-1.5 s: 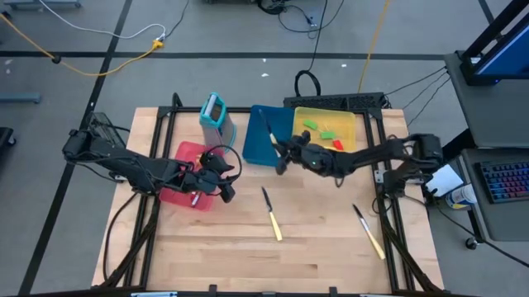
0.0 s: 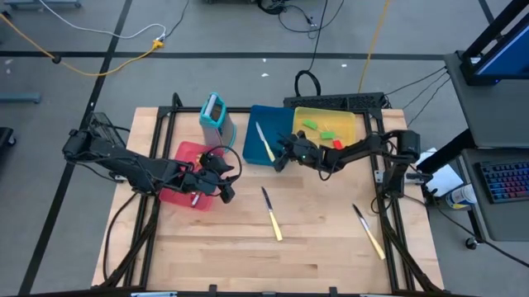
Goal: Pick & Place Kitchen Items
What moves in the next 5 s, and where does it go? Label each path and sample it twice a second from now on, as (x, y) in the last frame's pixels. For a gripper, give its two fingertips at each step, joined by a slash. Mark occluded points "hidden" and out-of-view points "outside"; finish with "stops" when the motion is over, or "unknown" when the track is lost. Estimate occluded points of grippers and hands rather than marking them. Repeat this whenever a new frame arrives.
cream-handled knife: (369, 232) (369, 232) (369, 232) (369, 232) (369, 232) (369, 232) (369, 232) (369, 232) (369, 232) (359, 229) (342, 223)
robot's right gripper: (270, 147)/(276, 140) (266, 157)/(271, 149) (269, 195)/(271, 184) (305, 220)/(309, 211) (341, 242)/(348, 236) (366, 240)/(375, 234) (370, 240)/(378, 234) (371, 237)/(376, 233) (370, 238)/(372, 237) (361, 235)/(363, 234) (346, 231)/(348, 229)

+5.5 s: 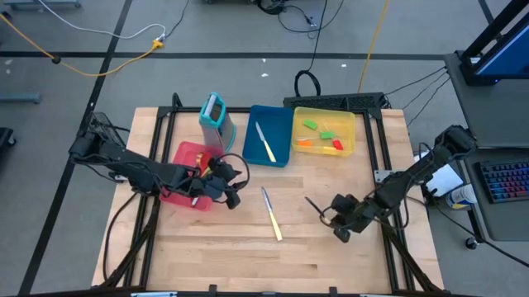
cream-handled knife: (326, 219) (313, 192) (300, 169) (287, 150) (274, 130) (277, 126) (275, 134) stops
robot's right gripper: (331, 226)/(331, 224) (303, 193)/(304, 191) (290, 154)/(291, 152) (277, 137)/(279, 136) (277, 138)/(279, 137) (281, 133)/(283, 131) (277, 136)/(281, 132) (267, 139)/(272, 133) (264, 175)/(268, 167) (271, 208)/(275, 200) (273, 217)/(276, 209)

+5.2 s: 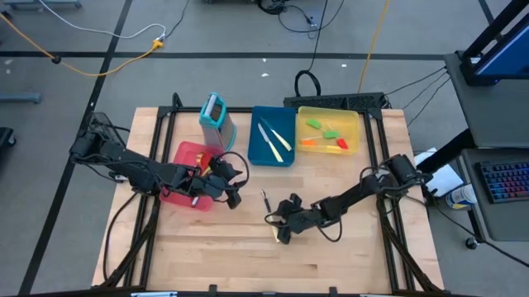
cream-handled knife: (270, 215) (269, 218) (276, 207) (275, 199) (276, 196) (278, 178) (278, 154) (279, 137) stops
robot's right gripper: (271, 223)/(274, 215) (272, 224)/(274, 214) (284, 205)/(287, 197) (286, 203)/(288, 196) (286, 202)/(287, 200) (283, 175)/(284, 172) (285, 133)/(288, 131) (281, 137)/(282, 136) (281, 137)/(281, 136) (276, 140)/(276, 140) (274, 145)/(274, 145)

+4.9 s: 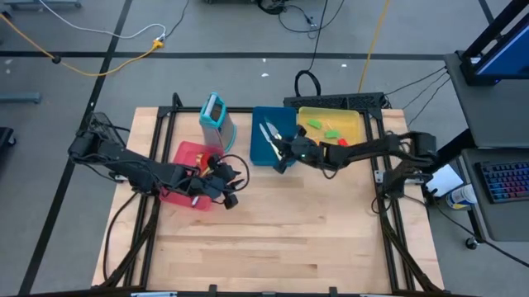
robot's left gripper: (242, 173)/(244, 180) (225, 160)/(225, 161) (197, 148)/(197, 148) (191, 150)/(191, 150) (196, 159)/(197, 160) (201, 164)/(201, 165) (205, 169)/(205, 171) stops
robot's right gripper: (273, 143)/(273, 143) (287, 163)/(287, 163) (311, 180)/(311, 180) (329, 181)/(329, 181) (338, 179)/(338, 179) (342, 180)/(342, 180) (338, 183)/(338, 183) (336, 192)/(336, 192) stops

